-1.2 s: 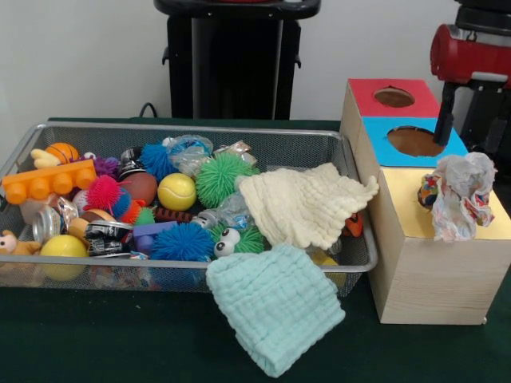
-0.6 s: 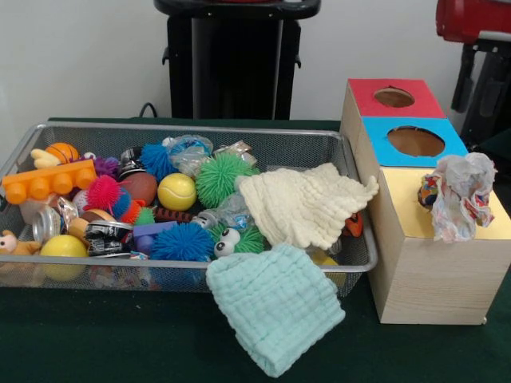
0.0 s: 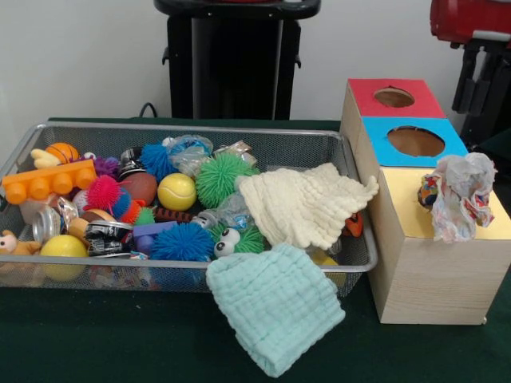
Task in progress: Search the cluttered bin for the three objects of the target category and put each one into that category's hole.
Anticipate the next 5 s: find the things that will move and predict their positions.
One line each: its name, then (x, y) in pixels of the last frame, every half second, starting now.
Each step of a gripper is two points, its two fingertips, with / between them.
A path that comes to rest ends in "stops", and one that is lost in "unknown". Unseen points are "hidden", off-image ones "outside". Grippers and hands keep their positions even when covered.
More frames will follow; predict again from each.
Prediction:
crumpled white paper with colorful print: (458, 195) (458, 195) (458, 195) (458, 202) (458, 216) (457, 226) (458, 232) (459, 232) (456, 228) (453, 223) (451, 220)
gripper: (461, 111)/(461, 111) (454, 119)/(454, 119) (450, 140)/(450, 140) (446, 163)/(446, 163) (442, 179)/(442, 179) (433, 201)/(433, 201) (420, 224)/(420, 224) (421, 224)/(421, 224) (421, 220)/(421, 220) (419, 185)/(419, 185) (424, 174)/(424, 174)

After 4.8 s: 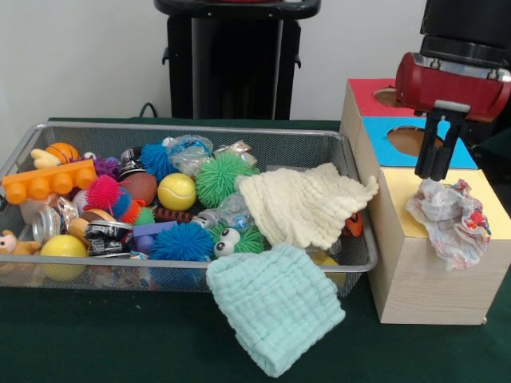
gripper: (424, 177)/(424, 177) (423, 174)/(423, 174) (416, 173)/(416, 173) (428, 165)/(428, 165) (447, 162)/(447, 162) (442, 168)/(442, 168) (426, 183)/(426, 183) (424, 188)/(424, 188) (424, 189)/(424, 189) (426, 189)/(426, 189) (433, 175)/(433, 175)

